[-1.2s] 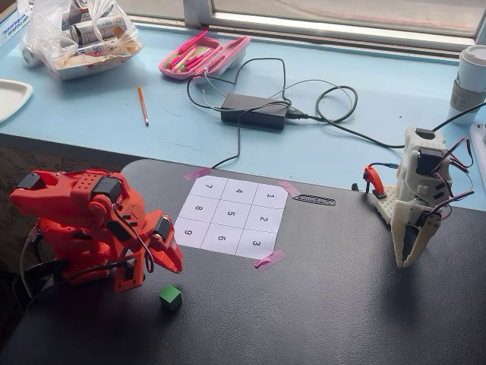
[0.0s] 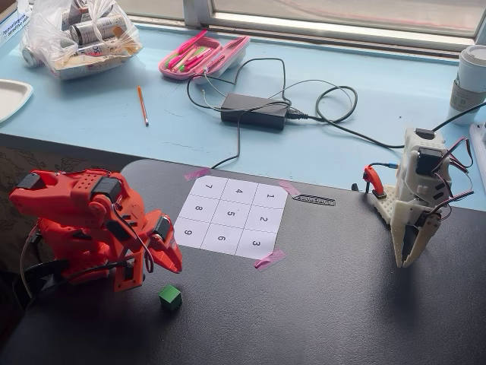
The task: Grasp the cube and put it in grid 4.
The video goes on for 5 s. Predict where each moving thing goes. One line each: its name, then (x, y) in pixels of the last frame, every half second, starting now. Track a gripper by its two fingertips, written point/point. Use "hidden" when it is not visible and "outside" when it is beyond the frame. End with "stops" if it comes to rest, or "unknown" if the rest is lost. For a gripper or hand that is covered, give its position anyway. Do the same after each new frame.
green cube: (170, 297) (170, 297) (170, 297) (170, 297) (170, 297) (169, 297) (170, 296) (172, 295) (186, 272) (208, 234) (231, 197)
left gripper: (177, 273)/(181, 271) (177, 271)/(184, 269) (177, 268)/(187, 266) (175, 270)/(190, 269) (171, 282)/(191, 288) (165, 287)/(185, 294) (163, 289)/(180, 295) (164, 289)/(179, 295) (179, 268)/(192, 271) (202, 232)/(214, 232) (225, 195)/(236, 193)

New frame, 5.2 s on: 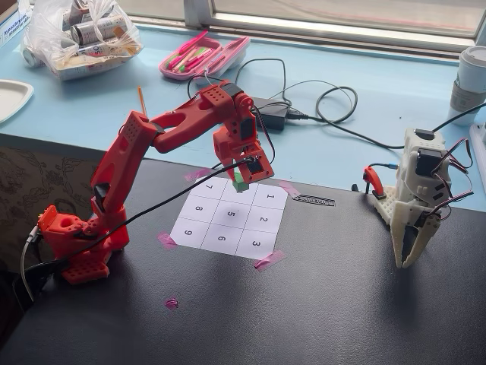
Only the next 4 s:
left gripper: (235, 181)/(245, 177) (233, 176)/(249, 171) (232, 172)/(253, 165) (234, 162)/(260, 153) (223, 179)/(243, 171) (200, 232)/(203, 229) (193, 262)/(196, 259) (184, 269)/(188, 267) (174, 271)/(178, 268)

